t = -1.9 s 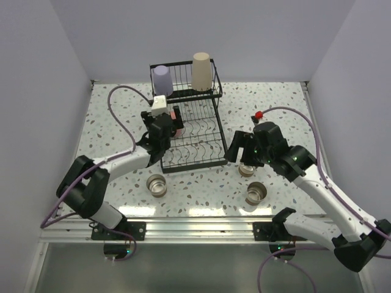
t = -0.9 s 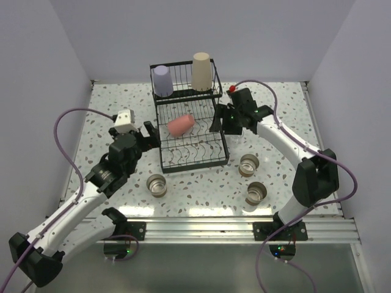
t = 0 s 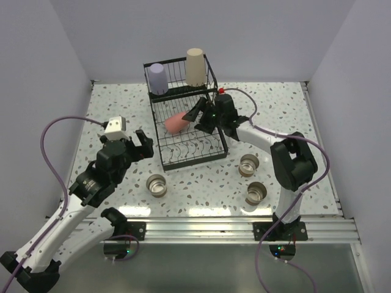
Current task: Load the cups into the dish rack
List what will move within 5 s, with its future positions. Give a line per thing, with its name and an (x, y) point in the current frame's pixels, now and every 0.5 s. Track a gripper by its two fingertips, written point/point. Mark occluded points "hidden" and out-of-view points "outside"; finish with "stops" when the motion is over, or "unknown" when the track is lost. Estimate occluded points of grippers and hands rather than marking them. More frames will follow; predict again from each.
pink cup: (177, 122) (177, 122) (177, 122) (177, 123) (174, 123) (172, 123) (167, 125) (162, 127) (160, 135) stops
black wire dish rack: (185, 114) (185, 114) (185, 114) (185, 114) (185, 114) (185, 114) (182, 114) (177, 114) stops
lavender cup: (158, 79) (158, 79) (158, 79) (158, 79) (158, 79) (158, 79) (154, 79) (149, 80) stops
tall beige cup: (195, 68) (195, 68) (195, 68) (195, 68) (195, 68) (195, 68) (191, 68) (187, 68) stops
robot's left gripper: (128, 142)/(151, 139) (127, 146)/(150, 143) (122, 148)/(145, 147) (122, 149)/(145, 150) (122, 149)/(146, 150) (119, 149)/(143, 150) (115, 150)/(139, 151) (113, 150)/(137, 150) (112, 150)/(136, 150) (112, 150)/(136, 149) (142, 161)/(161, 162)
robot's right gripper: (183, 119)/(195, 127) (184, 124)/(196, 136) (180, 117)/(191, 130) (179, 117)/(189, 130) (174, 108)/(184, 120) (173, 110)/(183, 119) (163, 112)/(176, 122) (155, 117)/(171, 126) (150, 128)/(169, 132) (152, 126)/(172, 127) (174, 120)/(197, 119)

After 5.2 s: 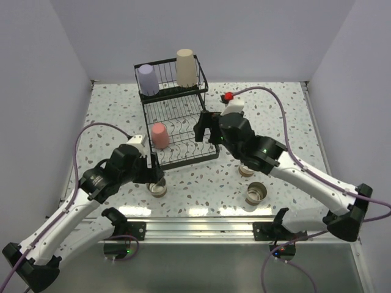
cream metal cup with brown band: (157, 186) (157, 186) (158, 186) (175, 162) (179, 117) (170, 94) (181, 90) (185, 87) (187, 85) (190, 85) (188, 89)
robot's left gripper: (146, 173)/(164, 174) (158, 185)/(173, 186) (166, 186)/(167, 186) (183, 162)/(183, 162) (174, 114)/(174, 114) (163, 103)/(163, 103) (179, 100)/(179, 100) (184, 97)/(184, 97) (184, 95)/(184, 95) (186, 95)/(186, 95) (185, 93)/(189, 97)
robot's right gripper: (195, 127)/(219, 126) (220, 141)/(244, 139) (227, 144)/(251, 143) (228, 139)/(253, 137) (214, 104)/(235, 107) (207, 78)/(210, 90) (201, 73)/(201, 85) (198, 71)/(202, 82) (194, 75)/(198, 86) (195, 70)/(196, 81) (192, 78)/(197, 85)

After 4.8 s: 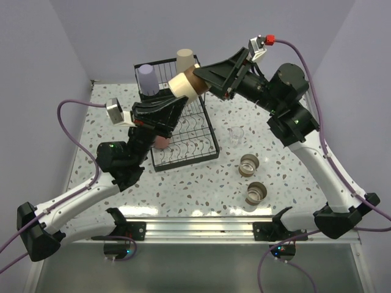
cream metal cup with brown band: (189, 84) (186, 96) (177, 79) (161, 74) (164, 71) (168, 73) (169, 79) (169, 81) (171, 78) stops
robot's left gripper: (186, 95)/(186, 95) (177, 95)/(185, 101) (155, 105)/(169, 110) (131, 126)/(150, 127) (127, 135)/(147, 136) (128, 136)/(148, 136) (127, 137)/(147, 137) (126, 137)/(146, 137) (126, 137)/(146, 137) (139, 141)/(161, 141) (167, 147)/(187, 149)
robot's right gripper: (194, 72)/(197, 80) (189, 83)/(197, 89) (180, 69)/(193, 73) (156, 63)/(173, 63) (158, 61)/(175, 60) (159, 66)/(176, 63) (158, 72)/(178, 68) (157, 79)/(178, 74) (153, 73)/(175, 67) (194, 84)/(221, 79) (232, 123)/(250, 123)

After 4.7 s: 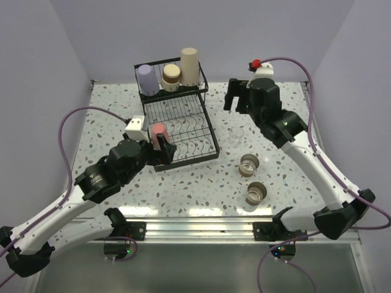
small clear glass: (236, 136) (236, 136) (236, 136) (236, 136) (238, 133) (240, 121) (228, 102) (209, 97) (202, 101) (196, 106) (194, 105)
robot's left gripper: (154, 144)/(175, 146) (168, 148)/(187, 149) (162, 154)/(180, 153) (161, 156)/(179, 154) (162, 156)/(180, 154) (172, 138)/(193, 139) (187, 110)/(200, 112) (187, 106)/(190, 112) (191, 99)/(195, 103) (191, 93)/(195, 97) (190, 95)/(195, 98)
robot's right gripper: (226, 97)/(250, 97) (230, 132)/(246, 131) (225, 133)/(237, 133) (227, 135)/(234, 135) (232, 135)/(233, 135) (241, 115)/(242, 115) (225, 100)/(226, 100) (218, 90)/(218, 90) (208, 99)/(208, 99) (204, 101)/(204, 101) (201, 99)/(201, 100)

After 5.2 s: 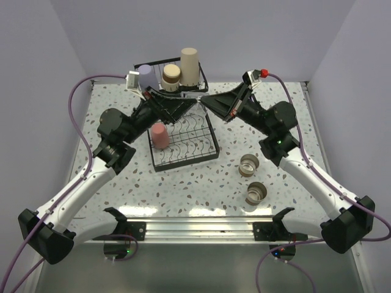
small clear glass: (194, 104) (196, 102) (188, 114) (175, 136) (166, 152) stops
robot's left gripper: (191, 96)/(196, 99) (191, 96)/(195, 99) (184, 106)/(192, 107) (169, 138)/(179, 140) (161, 151)/(171, 152) (160, 148)/(171, 149) (157, 151)/(175, 152) (153, 148)/(173, 148) (140, 130)/(162, 129) (137, 132)/(158, 130) (140, 131)/(162, 129)
robot's right gripper: (202, 98)/(201, 98) (204, 96)/(203, 97) (214, 98)/(228, 105) (230, 131)/(250, 133) (230, 135)/(251, 137) (232, 138)/(252, 139) (232, 143)/(253, 143) (234, 145)/(255, 145) (236, 155)/(246, 155) (237, 163)/(246, 162) (239, 166)/(243, 165)

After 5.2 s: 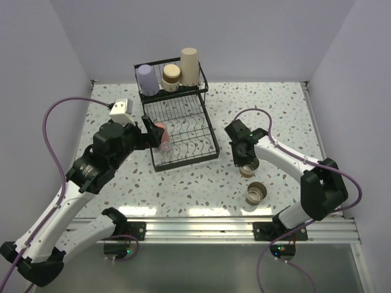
cream metal cup with brown band: (249, 166) (245, 156) (228, 125) (209, 110) (203, 112) (196, 109) (191, 107) (194, 108) (207, 117) (200, 126) (193, 128)
robot's left gripper: (141, 130)/(163, 129) (147, 121)/(169, 121) (171, 104)/(186, 106) (181, 107)/(182, 108) (175, 112)/(176, 118) (182, 107)/(184, 114) (184, 101)/(188, 109) (185, 98)/(188, 105) (195, 101)/(206, 107) (189, 122)/(204, 126) (182, 124)/(197, 127)
robot's right gripper: (241, 165)/(241, 165) (242, 153)/(243, 153) (229, 122)/(230, 122) (217, 107)/(217, 107) (213, 109)/(213, 110) (205, 106)/(205, 106) (198, 104)/(198, 104) (199, 100)/(199, 106) (228, 122)/(245, 127) (239, 142)/(258, 145) (239, 143)/(259, 146)

